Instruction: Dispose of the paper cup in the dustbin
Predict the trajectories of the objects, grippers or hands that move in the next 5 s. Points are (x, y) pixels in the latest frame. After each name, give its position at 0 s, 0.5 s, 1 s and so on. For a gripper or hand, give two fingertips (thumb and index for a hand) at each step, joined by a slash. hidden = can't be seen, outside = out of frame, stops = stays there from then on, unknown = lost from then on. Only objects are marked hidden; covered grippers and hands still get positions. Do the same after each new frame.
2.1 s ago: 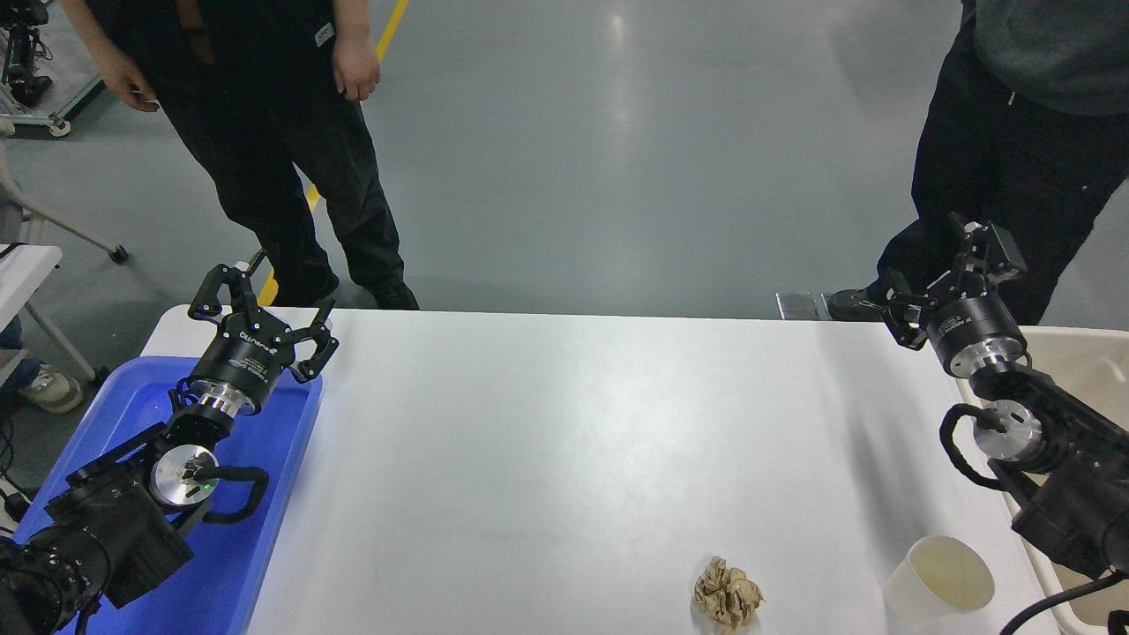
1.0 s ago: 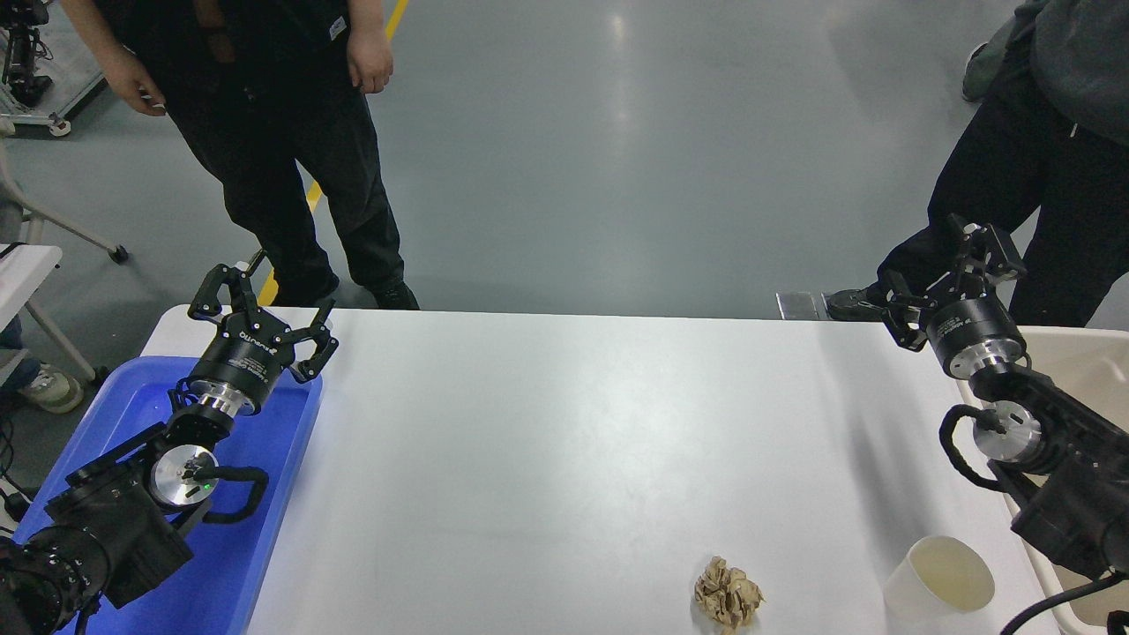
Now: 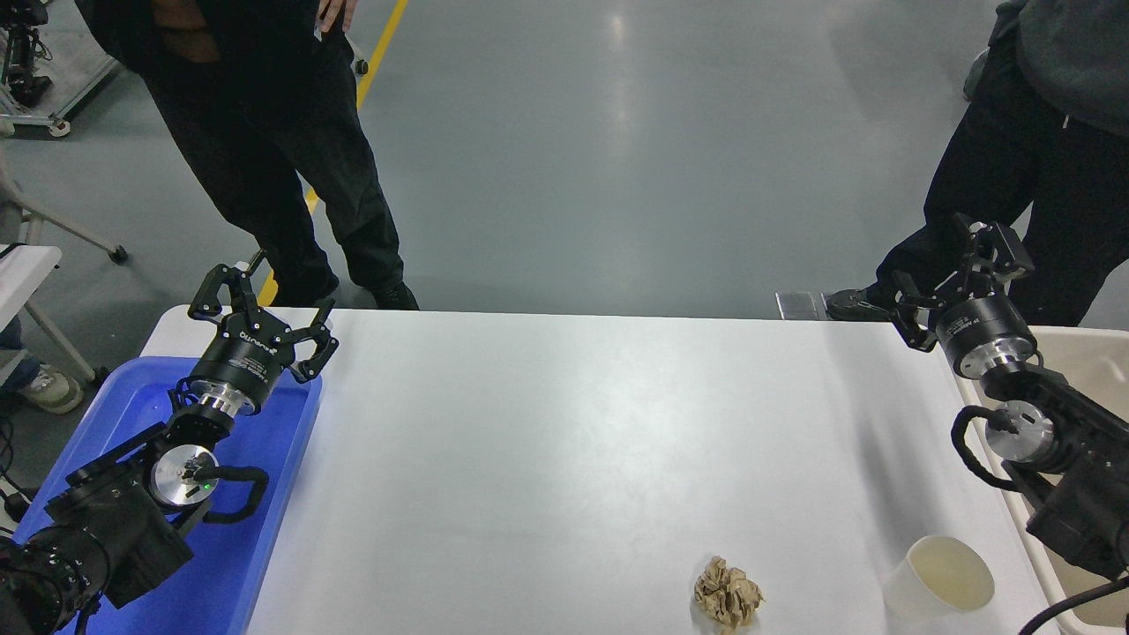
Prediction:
white paper cup: (939, 580) (939, 580) (939, 580) (939, 580) (939, 580) (939, 580) (939, 580) (939, 580) (941, 581) (948, 580) (954, 558)
yellow tape measure: hidden hidden hidden hidden hidden hidden (26, 235) (212, 96) (217, 48) hidden (174, 18)
right gripper: (871, 300)/(960, 217) (973, 281)/(1024, 215) (1028, 279)/(1030, 223) (1005, 281)/(1012, 272) (985, 407)/(987, 397) (988, 535)/(988, 525) (953, 565)/(951, 553) (942, 580)/(940, 568) (946, 584)/(944, 572) (962, 582)/(959, 572) (967, 561)/(964, 551)
left hand: outside outside outside outside (35, 109)/(30, 131) outside (46, 233)/(18, 240) (226, 93)/(213, 123) (211, 49)/(206, 72) (188, 24)/(180, 44) (196, 32)/(182, 56)
right hand: (319, 21)/(325, 34) (277, 19)/(298, 30) (266, 16)/(288, 25) (290, 22)/(305, 33) (355, 48)/(352, 66) (341, 74)/(355, 84) (359, 112)/(370, 124) (256, 86)/(265, 106) (204, 29)/(219, 48) (193, 6)/(209, 17) (249, 2)/(265, 9)

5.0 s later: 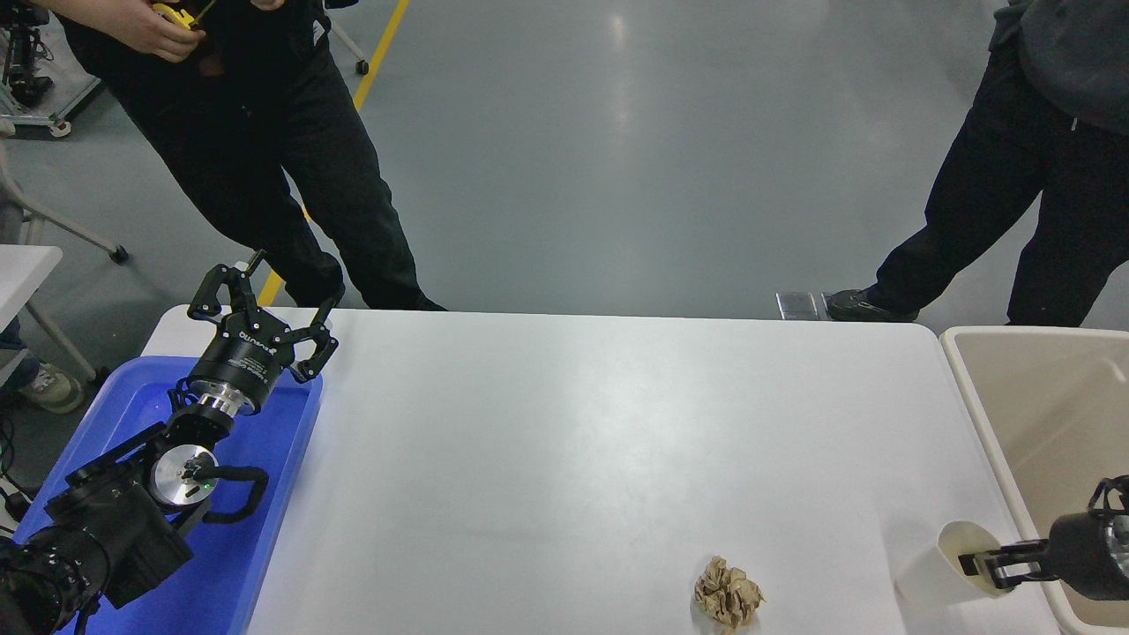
white paper cup: (953, 566) (976, 435) (1021, 288) (1078, 230) (1118, 271) hidden hidden hidden (1106, 474) (1104, 482) hidden
yellow tape measure: (175, 18) (167, 22) (156, 31) hidden (118, 2) hidden hidden (143, 11) hidden hidden hidden
right gripper: (965, 570)/(961, 559) (1002, 440)/(997, 430) (1069, 301)/(1065, 291) outside outside outside outside outside (1119, 470)/(1112, 460) (1126, 463)/(1113, 449) (1126, 430)/(1115, 418)
left hand: (198, 34)/(182, 56) (180, 17)/(182, 48) (168, 16)/(175, 56) (150, 6)/(142, 29) (126, 4)/(115, 16) outside (127, 12)/(120, 22) (161, 28)/(166, 44) outside outside outside
right hand: (249, 2)/(265, 9) outside (277, 4)/(289, 14) (320, 69)/(336, 79) (330, 85)/(346, 94) stops

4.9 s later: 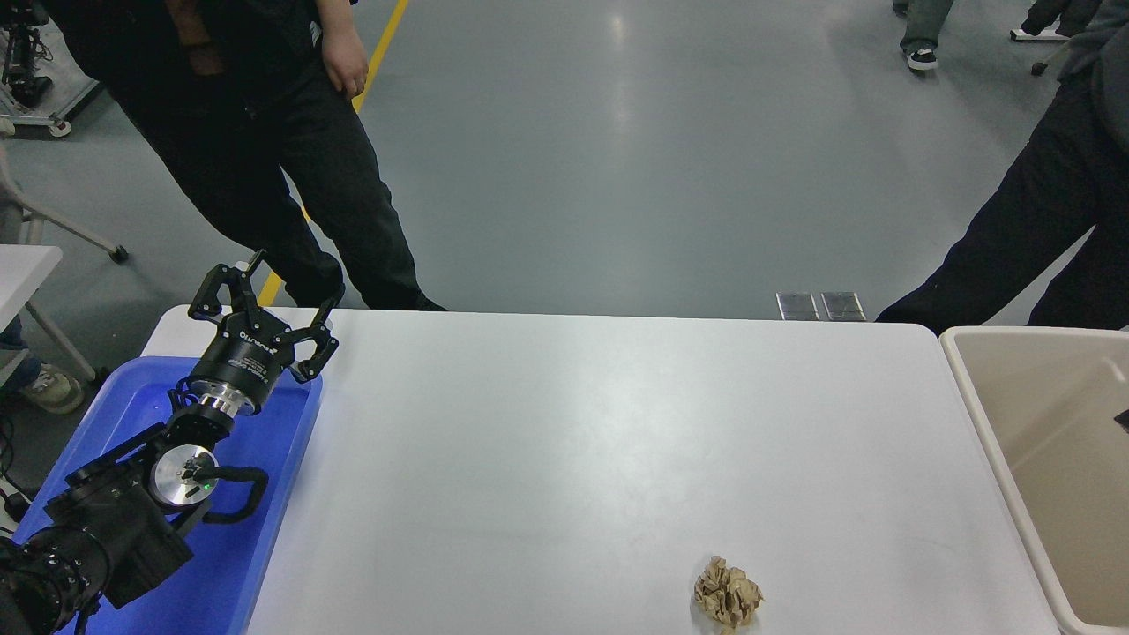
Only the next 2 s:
right gripper: (1126, 430)/(1115, 418) outside (1088, 284)/(1125, 253) (1001, 207)/(1088, 124) (931, 247)/(998, 175)
right hand: (333, 88)/(349, 97) (333, 85)/(349, 95) (344, 65)/(356, 78) outside outside

